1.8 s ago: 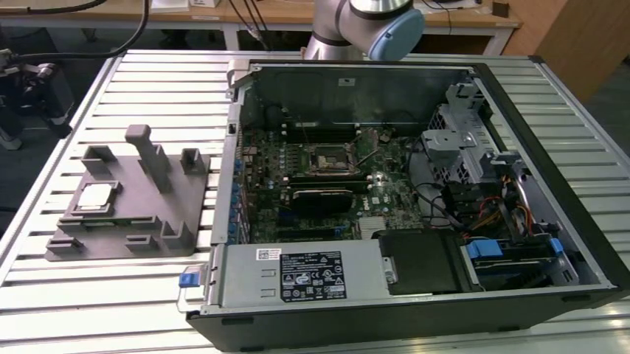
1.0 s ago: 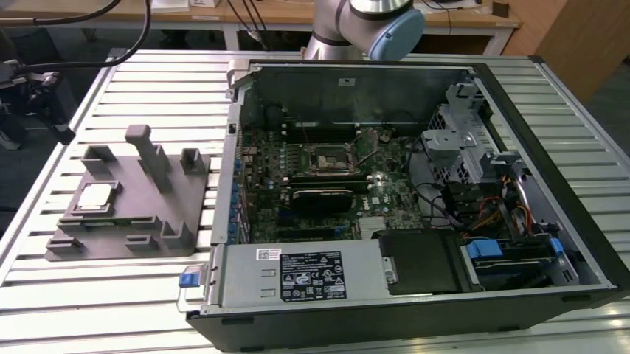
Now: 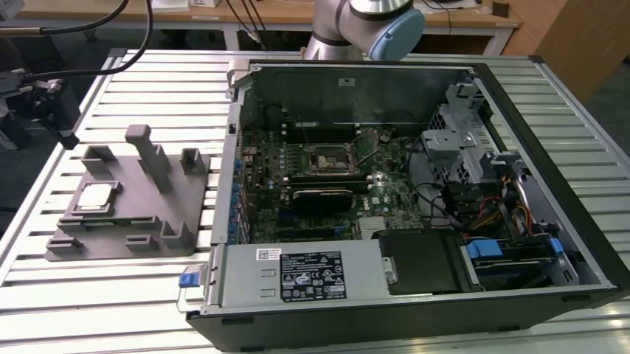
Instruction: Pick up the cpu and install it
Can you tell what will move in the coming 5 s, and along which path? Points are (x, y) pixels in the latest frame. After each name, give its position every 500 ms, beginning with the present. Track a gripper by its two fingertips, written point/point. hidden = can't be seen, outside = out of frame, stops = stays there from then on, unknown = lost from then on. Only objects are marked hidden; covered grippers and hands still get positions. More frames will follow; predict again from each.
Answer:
gripper: (78, 151)/(38, 150) (78, 151)/(38, 150) (79, 152)/(39, 151) (79, 152)/(39, 151) (79, 153)/(39, 152) (81, 156)/(42, 154) (83, 159)/(44, 158) (86, 163)/(48, 162) (89, 166)/(50, 166) (92, 169)/(53, 169) (96, 172)/(53, 172)

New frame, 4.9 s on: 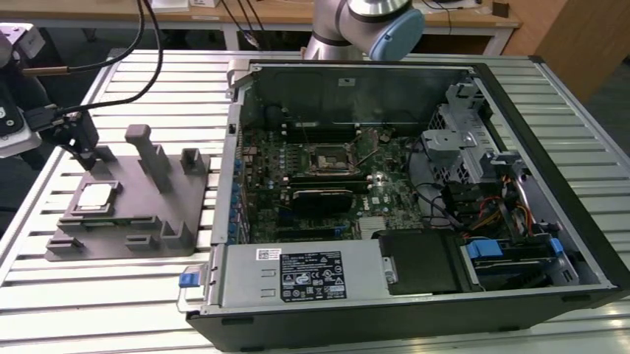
gripper: (95, 171)/(52, 171) (98, 174)/(56, 175) (101, 177)/(59, 179) (104, 180)/(63, 182) (107, 183)/(66, 185) (108, 184)/(67, 186) (109, 185)/(68, 187) (109, 186)/(69, 188) (110, 187)/(70, 189) (112, 188)/(73, 190) (114, 189)/(75, 191)

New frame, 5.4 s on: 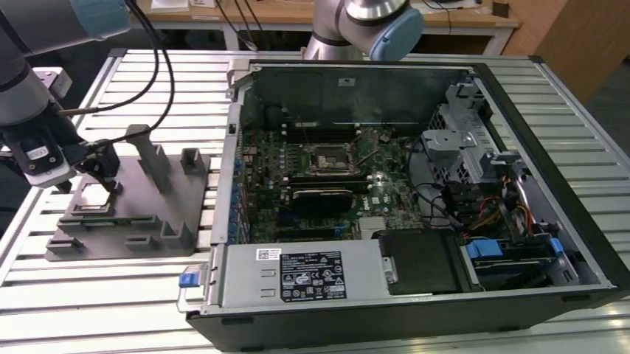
gripper: (116, 191)/(77, 193) (116, 193)/(78, 195) (117, 195)/(80, 197) (118, 196)/(81, 198) stops

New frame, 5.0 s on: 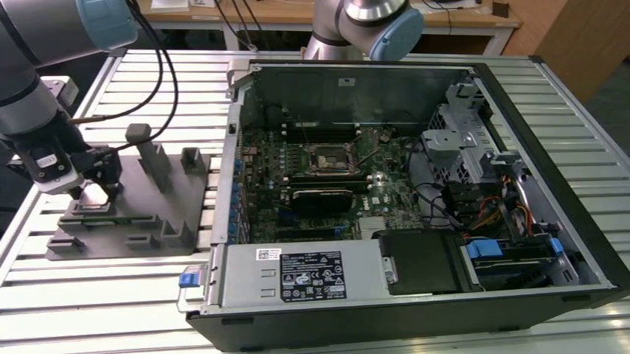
silver square CPU: (96, 196) (94, 194) (92, 191) (90, 189) (87, 187) (86, 185) (84, 183) (81, 180) (78, 177) (75, 174) (72, 170)
gripper: (118, 196)/(86, 198) (115, 197)/(89, 198) (113, 194)/(86, 195) (111, 192)/(84, 193) (109, 189)/(82, 190) (109, 188)/(81, 189) (107, 186)/(80, 187) (105, 183)/(77, 184) (103, 180)/(75, 181) (101, 177)/(73, 178) (98, 172)/(69, 173)

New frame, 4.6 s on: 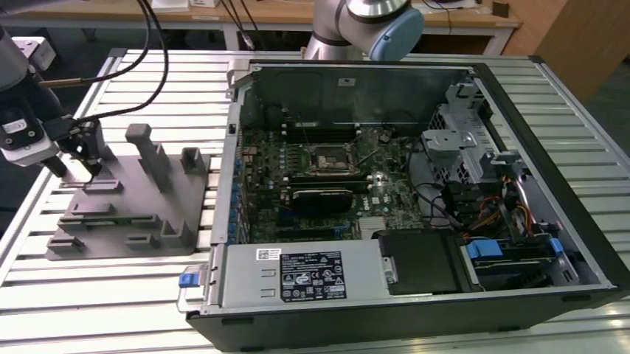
silver square CPU: (75, 173) (72, 169) (69, 165) (67, 161) (65, 158) (62, 155) (60, 151) (58, 149) (56, 146) (54, 144) (53, 142)
gripper: (101, 176)/(72, 177) (98, 171)/(69, 172) (95, 168)/(66, 169) (93, 163)/(63, 165) (91, 160)/(61, 161) (89, 158)/(59, 159) (87, 155)/(56, 156) (85, 152)/(54, 154) (84, 150)/(52, 151) (82, 148)/(51, 149) (81, 145)/(49, 147)

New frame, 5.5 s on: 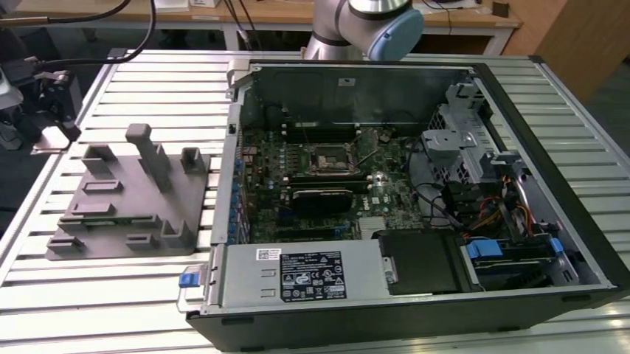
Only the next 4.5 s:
silver square CPU: (51, 140) (49, 136) (48, 134) (46, 131) (45, 128) (43, 126) (41, 123) (39, 120) (37, 116) (35, 111)
gripper: (80, 143)/(48, 144) (78, 141)/(46, 142) (77, 138)/(45, 139) (76, 136)/(44, 137) (75, 133)/(42, 134) (74, 131)/(41, 132) (72, 128)/(39, 129) (70, 125)/(37, 126) (69, 121)/(35, 122) (66, 116)/(32, 117)

